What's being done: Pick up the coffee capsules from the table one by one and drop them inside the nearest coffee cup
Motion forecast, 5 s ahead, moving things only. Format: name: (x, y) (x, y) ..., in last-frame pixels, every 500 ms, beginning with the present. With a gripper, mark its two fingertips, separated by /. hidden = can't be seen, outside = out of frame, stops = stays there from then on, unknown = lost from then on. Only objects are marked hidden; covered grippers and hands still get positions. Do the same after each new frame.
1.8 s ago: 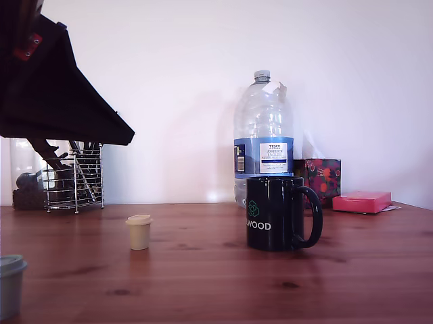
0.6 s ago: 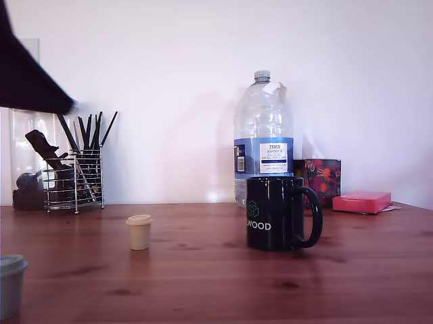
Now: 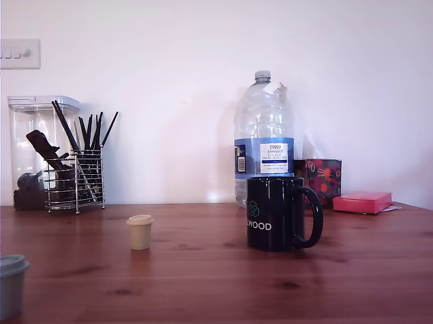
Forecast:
gripper: outside outside outside outside outside outside outside outside/(9, 229) outside/(4, 251) outside/(13, 273) outside/(32, 285)

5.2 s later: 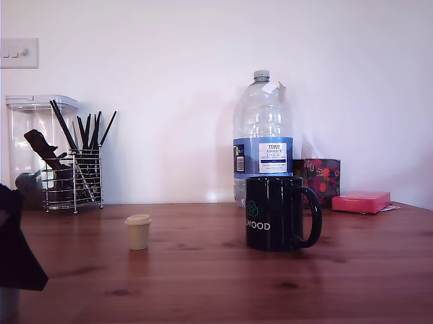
pale green coffee capsule: (6, 287) (7, 285) (42, 229) (110, 132) (158, 103) (198, 96) (226, 123) (253, 149) (270, 165) hidden hidden
gripper: outside/(32, 292) (2, 285)/(27, 285) (70, 207)/(90, 202) (122, 106)/(139, 99) (173, 92)/(189, 85) (245, 91)/(260, 83) (275, 137)/(291, 131) (270, 170)/(286, 167) (268, 172)/(286, 168) (261, 173)/(294, 167) (262, 134)/(265, 133)

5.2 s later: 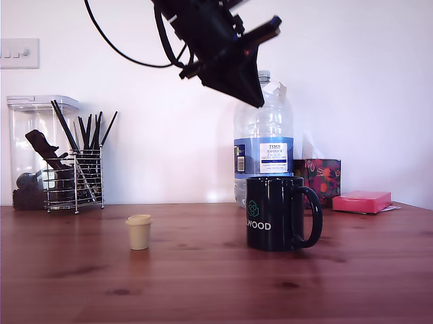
gripper: (260, 104)/(261, 104) (231, 90)/(232, 90) (167, 85)/(168, 85) (119, 143)/(119, 143) (84, 187)/(85, 187) (80, 182)/(109, 183) (95, 222)/(124, 226) (114, 224)/(141, 228) (130, 231)/(154, 235) (132, 238)/(154, 242) (137, 238)/(145, 241)

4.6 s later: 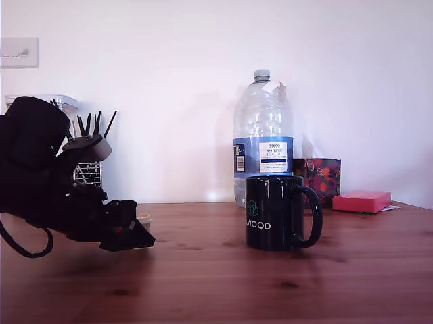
beige coffee capsule: (139, 232) (142, 230) (169, 176) (197, 121) (240, 107) (264, 134) (273, 142) (276, 155) hidden hidden hidden
gripper: (133, 238)/(152, 242) (138, 238)/(146, 240) (166, 179)/(174, 180) (190, 134)/(198, 133) (241, 107)/(250, 104) (267, 144)/(276, 142) (267, 163)/(277, 162) (263, 165)/(281, 164) (260, 169)/(281, 167) (256, 114)/(257, 113) (209, 116)/(209, 116)

